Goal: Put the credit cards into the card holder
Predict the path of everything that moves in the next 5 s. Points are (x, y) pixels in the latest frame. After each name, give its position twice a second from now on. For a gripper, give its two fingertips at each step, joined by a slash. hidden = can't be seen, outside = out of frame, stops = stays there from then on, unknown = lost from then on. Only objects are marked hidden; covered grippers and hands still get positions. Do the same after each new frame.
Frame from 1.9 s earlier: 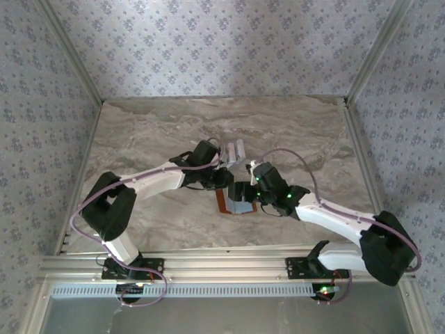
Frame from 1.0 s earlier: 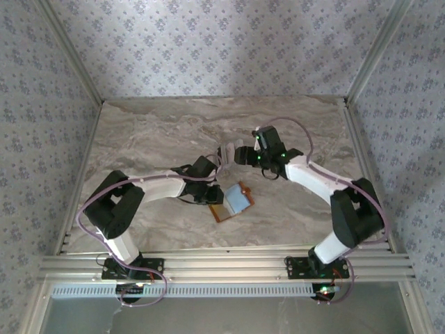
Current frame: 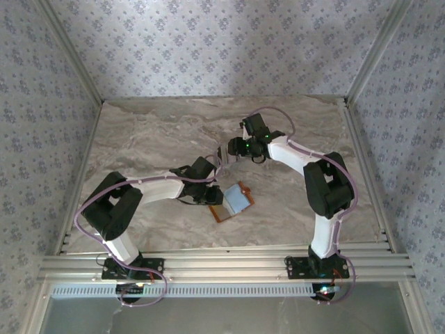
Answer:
white patterned credit card: hidden hidden hidden hidden hidden hidden (242, 141) (242, 153) (242, 173) (243, 193) (250, 204)
robot's right gripper: (231, 149)/(243, 150) (228, 150)/(239, 151) (227, 150)/(237, 150) (228, 148)/(236, 149) (230, 148)/(236, 148) (233, 147)/(236, 147) (240, 144)/(241, 144) (250, 145)/(250, 145) (245, 183)/(245, 183) (247, 193)/(248, 193) (256, 203)/(256, 203)

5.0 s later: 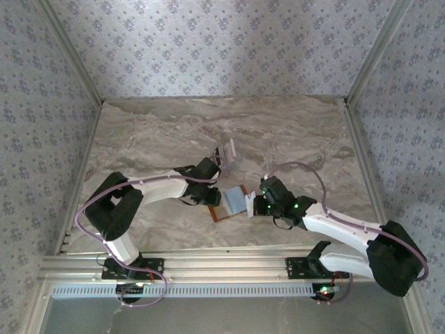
white patterned credit card: (250, 204) (241, 199) (237, 192) (233, 194) (229, 200) (227, 203) (227, 205) (227, 208) (226, 209) (224, 208) (222, 207)
robot's left gripper: (211, 201)/(216, 202) (211, 201)/(215, 202) (211, 202)/(215, 203) (211, 203)/(215, 204) (209, 205)/(213, 206) (201, 201)/(206, 202) (204, 205)/(206, 206) stops
robot's right gripper: (256, 203)/(256, 203) (243, 198)/(243, 198) (245, 187)/(246, 187) (236, 196)/(237, 196) (232, 200)/(232, 200) (233, 201)/(233, 201) (233, 203)/(234, 203) (234, 206)/(234, 206) (232, 207)/(233, 207) (231, 205)/(231, 205) (227, 204)/(227, 204)

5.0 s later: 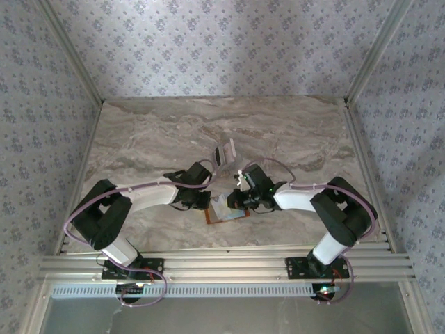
robot's right gripper: (227, 204)/(227, 204) (222, 207)/(222, 207) (218, 210)/(222, 209) (219, 211)/(227, 207) (229, 208)/(234, 205) (225, 209)/(226, 208) (218, 212)/(220, 211) (226, 200)/(232, 197) (230, 201)/(237, 198) (230, 201)/(233, 200) (231, 200)/(232, 200)

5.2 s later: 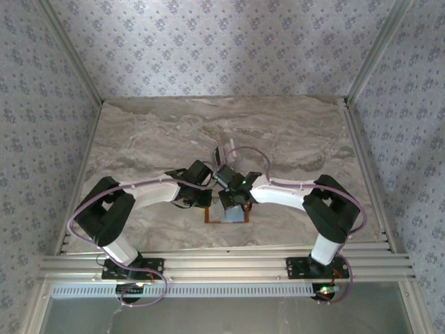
robot's left gripper: (206, 203)/(208, 203) (206, 203)/(208, 203) (205, 203)/(208, 203) (194, 201)/(200, 200) (186, 197)/(194, 195) (185, 197)/(194, 195) (188, 195)/(198, 193) stops
robot's right gripper: (230, 198)/(230, 198) (216, 196)/(221, 195) (211, 201)/(222, 201) (203, 201)/(216, 200) (199, 203)/(209, 201) (202, 196)/(215, 193) (232, 147)/(246, 147) (225, 147)/(237, 147) (224, 150)/(233, 150) (225, 148)/(232, 149) (227, 148)/(231, 148)

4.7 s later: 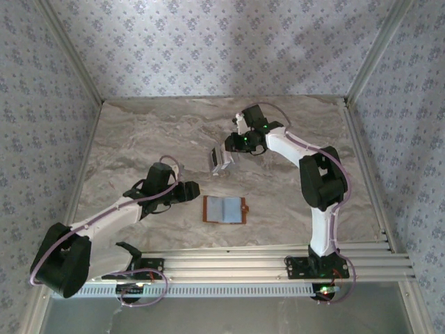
white patterned credit card: (229, 152) (230, 149) (235, 145) (240, 144) (241, 155) (240, 175) (236, 188) (231, 195) (230, 201) (231, 205) (231, 211)
robot's left gripper: (189, 192)/(199, 190) (189, 192)/(199, 190) (189, 192)/(199, 189) (188, 193)/(200, 190) (190, 196)/(203, 194) (201, 198)/(212, 198) (208, 204)/(216, 204) (206, 205)/(213, 205) stops
robot's right gripper: (226, 148)/(231, 148) (229, 147)/(231, 147) (234, 144)/(235, 144) (243, 137)/(244, 137) (245, 146)/(246, 146) (243, 178)/(244, 178) (238, 192)/(238, 192) (234, 195)/(235, 195) (232, 200)/(233, 200) (234, 204)/(235, 204) (235, 208)/(235, 208)

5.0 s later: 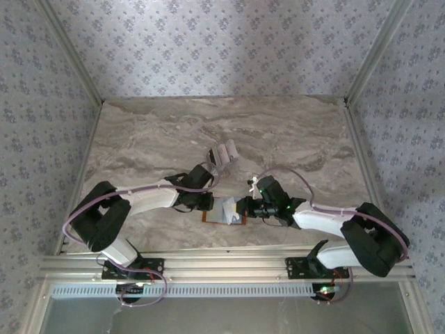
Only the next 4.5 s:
white patterned credit card: (231, 211) (230, 212) (226, 209) (222, 208) (218, 207) (218, 208) (219, 209) (221, 209) (219, 210) (218, 211)
robot's right gripper: (235, 208)/(235, 208) (234, 210)/(234, 210) (231, 206)/(231, 206) (225, 206)/(226, 207) (221, 206)/(222, 207) (223, 205)/(223, 205) (226, 205)/(227, 205) (229, 206)/(229, 206) (225, 208)/(225, 208) (220, 208)/(223, 208)

